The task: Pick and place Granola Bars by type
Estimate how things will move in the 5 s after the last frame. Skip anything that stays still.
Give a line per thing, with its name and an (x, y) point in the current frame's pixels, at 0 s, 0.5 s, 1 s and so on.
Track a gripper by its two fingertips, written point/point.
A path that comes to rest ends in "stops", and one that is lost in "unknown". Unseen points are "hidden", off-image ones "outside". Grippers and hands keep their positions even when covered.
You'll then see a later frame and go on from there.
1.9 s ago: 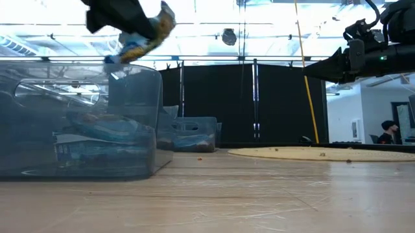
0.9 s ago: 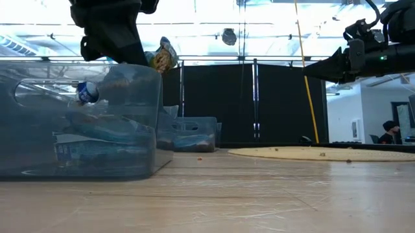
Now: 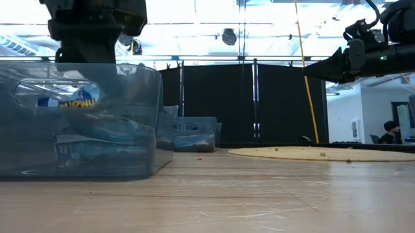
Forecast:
blue Chewy granola bar: (93, 96) (82, 99) (88, 144) stops
robot's left gripper: (118, 96)/(118, 96) (111, 102)/(112, 101) (119, 102)/(122, 87) (147, 5)/outside (132, 52)/(132, 49) (121, 66)/(119, 63) (110, 74)/(105, 69) (105, 76)/(98, 71) (108, 80)/(103, 75) (110, 78)/(106, 73) (111, 77)/(106, 72)

